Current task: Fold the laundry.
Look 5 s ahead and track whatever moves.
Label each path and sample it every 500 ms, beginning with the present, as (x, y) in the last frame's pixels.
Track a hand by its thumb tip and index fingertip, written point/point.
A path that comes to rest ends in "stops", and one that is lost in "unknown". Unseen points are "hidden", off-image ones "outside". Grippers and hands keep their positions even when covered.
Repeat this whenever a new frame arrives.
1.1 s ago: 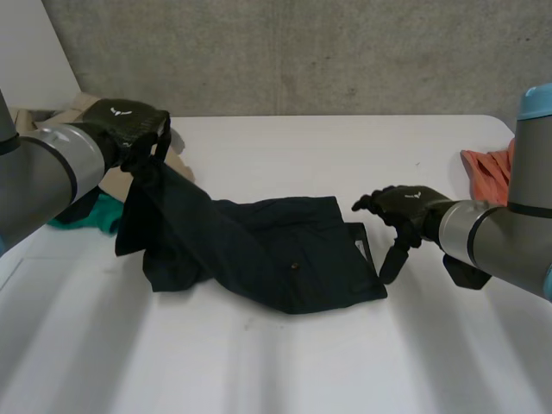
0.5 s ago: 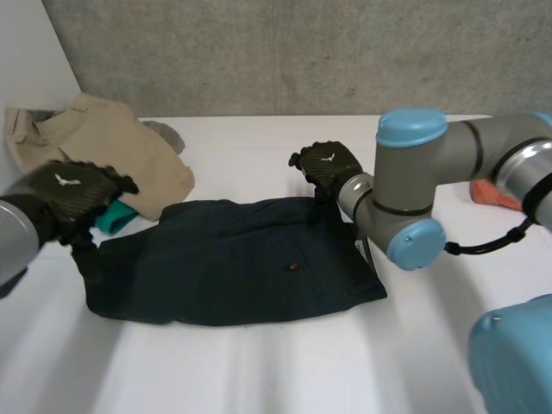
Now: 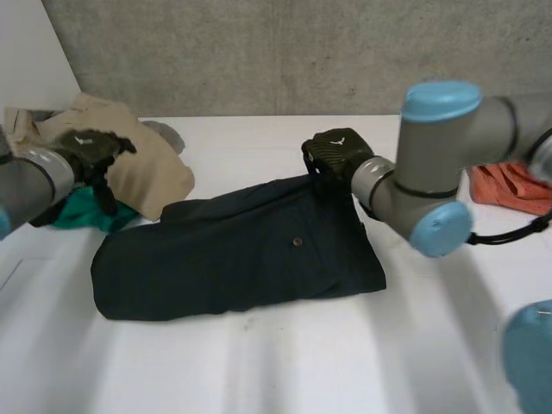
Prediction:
dark navy shorts: (243, 254) (248, 138) (252, 22) (279, 186) (284, 194) (295, 253) (300, 277) (301, 277) (298, 273) (294, 265) (295, 256)
left gloved robot hand: (112, 212)/(134, 151) outside outside (184, 209)/(195, 186) (190, 236)/(206, 214) (169, 332)/(201, 282) (191, 238)/(233, 182) (223, 216)/(253, 197) (203, 226)/(233, 194) (185, 266)/(216, 217) (200, 349)/(225, 311)
right gloved robot hand: (321, 187)/(311, 174) outside outside (379, 221)/(367, 197) (386, 237)/(373, 217) (420, 313)/(397, 293) (432, 337)/(405, 316) (432, 334)/(403, 313) (422, 326)/(394, 303) (409, 300)/(385, 276) (405, 256)/(391, 233)

